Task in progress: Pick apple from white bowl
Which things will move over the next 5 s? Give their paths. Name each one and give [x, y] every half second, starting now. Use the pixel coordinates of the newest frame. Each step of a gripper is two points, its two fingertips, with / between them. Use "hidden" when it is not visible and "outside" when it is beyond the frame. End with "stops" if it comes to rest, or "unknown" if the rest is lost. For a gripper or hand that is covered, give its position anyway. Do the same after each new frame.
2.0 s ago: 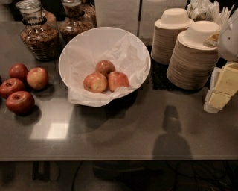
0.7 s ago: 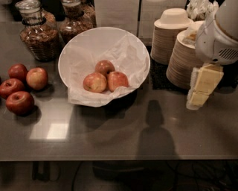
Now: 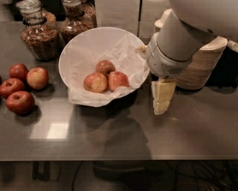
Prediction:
robot gripper with yellow fingers: [158, 113]/[136, 50] [162, 103]/[136, 42] [161, 95]/[134, 35] [158, 87]/[132, 29] [154, 79]/[129, 22] [144, 77]/[125, 19] [134, 76]/[120, 16] [131, 76]/[115, 19] [127, 77]/[112, 21] [125, 80]/[111, 26] [124, 84]/[113, 34]

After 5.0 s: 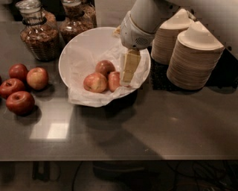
robot gripper with yellow fingers: [124, 84]/[113, 34] [120, 87]/[112, 37] [119, 75]/[109, 25] [119, 71]/[110, 22] [117, 74]/[111, 26] [117, 80]/[116, 32] [118, 86]/[117, 39] [117, 90]/[117, 45] [117, 95]/[117, 51] [116, 95]/[116, 51] [116, 96]/[116, 56]

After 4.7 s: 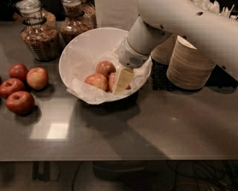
red apple: [119, 82] [120, 83] [120, 83] [119, 82] [118, 80] [117, 78] [116, 74] [117, 68] [120, 60] [124, 52] [116, 34]
red-yellow apple: [96, 84] [98, 85] [98, 85] [98, 85] [98, 85] [98, 86] [99, 87] [99, 87] [99, 89] [99, 90] hidden
dark red apple: [106, 70] [107, 71] [106, 71] [105, 71] [102, 71] [101, 71] [102, 72] [103, 72] [104, 72] [105, 72] hidden
white paper liner: [107, 73] [108, 73] [108, 73] [108, 72] [107, 71] [107, 70] [108, 70] [110, 69] [112, 68] [114, 67] [109, 60]
robot gripper with yellow fingers: [116, 94]/[116, 51] [117, 97]/[116, 58] [116, 97]/[116, 63] [116, 96]/[116, 67] [116, 94]/[116, 70] [116, 92]/[115, 70] [116, 88]/[113, 67] [117, 83]/[113, 61] [121, 75]/[116, 52] [125, 67]/[119, 43] [119, 49]/[111, 27]

